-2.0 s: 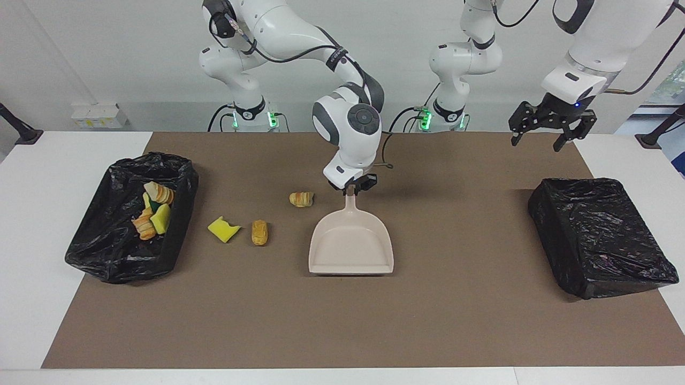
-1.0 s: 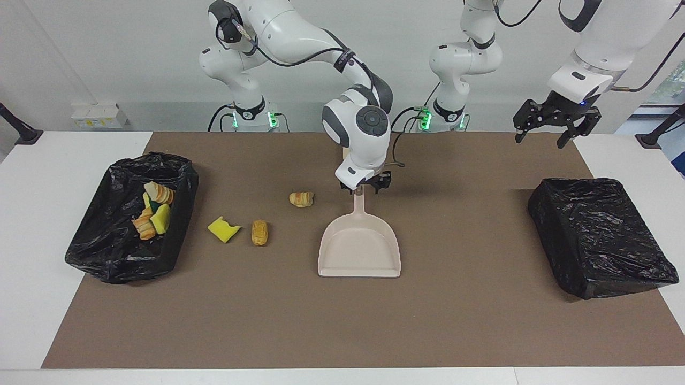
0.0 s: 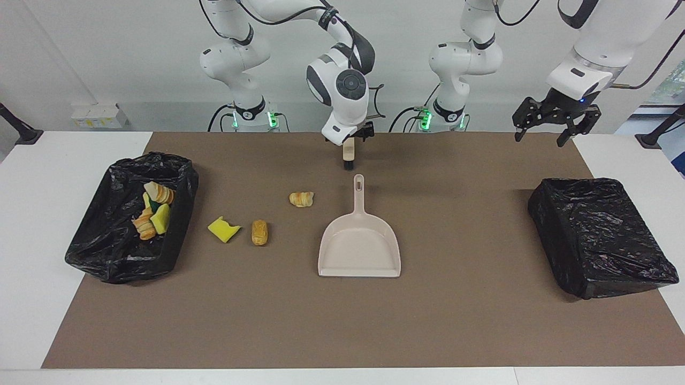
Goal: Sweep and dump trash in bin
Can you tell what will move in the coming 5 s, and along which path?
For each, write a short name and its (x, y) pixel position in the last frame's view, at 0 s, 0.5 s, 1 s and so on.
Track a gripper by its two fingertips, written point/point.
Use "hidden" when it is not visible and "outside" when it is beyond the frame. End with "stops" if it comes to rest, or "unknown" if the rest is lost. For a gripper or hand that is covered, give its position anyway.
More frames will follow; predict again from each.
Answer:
beige hand brush with black bristles: (349, 141) (349, 141) (349, 141) (349, 141) (346, 143) (311, 159) (250, 190) (211, 216) (213, 223) (234, 219) (240, 207)
yellow sponge piece: (223, 229) (223, 229) (223, 229) (223, 229) (223, 229) (223, 229) (223, 229) (224, 229) (229, 228) (250, 221) (259, 216)
robot's left gripper: (520, 139)/(559, 143) (502, 138)/(541, 143) (485, 135)/(524, 141) (469, 132)/(506, 140) (452, 137)/(488, 146) (422, 164)/(457, 171) (382, 185)/(414, 190) (350, 194)/(379, 197) (350, 201)/(375, 202) (353, 200)/(363, 201) (376, 189)/(385, 193)
robot's right gripper: (336, 143)/(363, 140) (338, 122)/(362, 121) (340, 119)/(359, 119) (340, 119)/(356, 120) (347, 119)/(353, 120) (310, 128)/(318, 128) (252, 158)/(260, 160) (206, 185)/(214, 186) (207, 191)/(215, 192) (232, 188)/(240, 189) (229, 177)/(237, 176)

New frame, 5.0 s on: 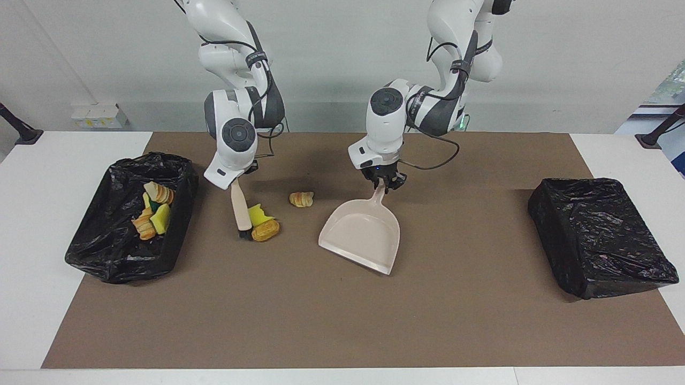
beige dustpan: (362, 230) (362, 212) (361, 198) (356, 193) (356, 192) (359, 193) (361, 194) (365, 197) stops
beige hand brush with black bristles: (240, 206) (241, 206) (237, 208) (248, 211) (281, 203) (309, 191) (328, 181) (312, 185) (301, 203) (322, 206) (342, 193)
yellow sponge piece: (259, 216) (260, 216) (259, 216) (264, 215) (296, 208) (325, 199) (346, 192) (338, 195) (335, 197) (336, 195) (355, 186)
golden bread roll: (265, 230) (265, 231) (265, 231) (269, 231) (301, 225) (319, 224) (333, 223) (333, 223) (333, 222) (343, 220) (366, 209)
striped croissant piece: (302, 199) (302, 199) (302, 199) (302, 199) (310, 196) (332, 187) (352, 179) (355, 183) (356, 185) (357, 186) (372, 189)
robot's left gripper: (377, 189)/(386, 192) (392, 176)/(399, 182) (395, 172)/(399, 180) (388, 166)/(393, 173) (389, 164)/(394, 171) (390, 164)/(395, 171) (393, 166)/(398, 172) (396, 168)/(402, 174) stops
robot's right gripper: (229, 177)/(237, 176) (229, 178)/(237, 177) (231, 178)/(239, 178) (242, 182)/(250, 182) (279, 174)/(287, 174) (311, 163)/(318, 163) (321, 157)/(327, 154) (295, 156)/(302, 153) (281, 178)/(288, 175) (300, 181)/(307, 178) (322, 168)/(329, 164)

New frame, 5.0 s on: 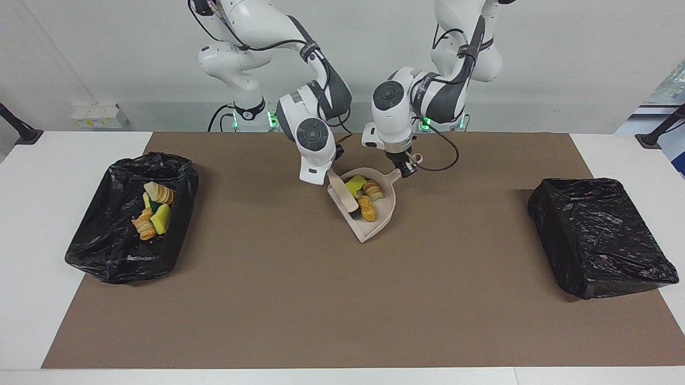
beige dustpan: (367, 199) (376, 202) (411, 197) (467, 194) (543, 191) (611, 194) (649, 198) (658, 191) (651, 180) (542, 194) (455, 219)
beige hand brush with black bristles: (342, 192) (316, 199) (300, 200) (307, 193) (341, 172) (361, 158) (363, 157) (363, 153) stops
yellow sponge piece: (355, 186) (361, 189) (393, 183) (444, 179) (516, 176) (579, 179) (601, 185) (577, 196) (579, 197) hidden (579, 197)
golden bread roll: (367, 209) (372, 212) (406, 207) (464, 203) (542, 199) (600, 199) (621, 202) (578, 227) stops
striped croissant piece: (372, 189) (382, 194) (418, 190) (472, 187) (547, 183) (614, 186) (638, 190) (559, 187) (561, 190) hidden (561, 190)
robot's left gripper: (399, 170)/(405, 176) (412, 178)/(416, 186) (436, 178)/(441, 186) (512, 171)/(519, 179) (589, 165)/(598, 172) (676, 161)/outside outside outside outside (595, 160)/(603, 169) (476, 172)/(486, 177)
robot's right gripper: (322, 168)/(329, 164) (302, 173)/(309, 170) (291, 171)/(298, 170) (298, 168)/(305, 168) (340, 144)/(347, 144) (355, 133)/(362, 133) (357, 133)/(364, 132) (349, 140)/(374, 139) (305, 169)/(334, 166) (240, 186)/(273, 184) (175, 184)/(209, 188)

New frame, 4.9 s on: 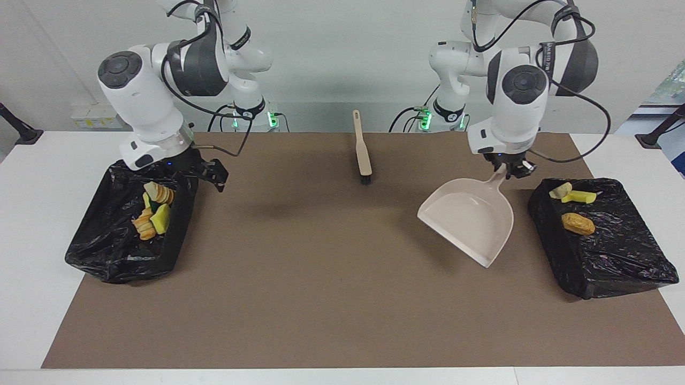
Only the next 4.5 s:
beige dustpan: (470, 215) (413, 232) (375, 246) (362, 251) stops
robot's left gripper: (502, 170)/(513, 176) (414, 186)/(425, 187) (370, 202)/(380, 203) (361, 208)/(371, 209) (357, 192)/(387, 196) (438, 175)/(470, 175) (484, 148)/(516, 153) (518, 125)/(557, 129) (528, 128)/(567, 132) (540, 126)/(578, 128)
robot's right gripper: (190, 186)/(224, 189) (158, 159)/(194, 163) (153, 151)/(188, 156) (156, 151)/(191, 156) stops

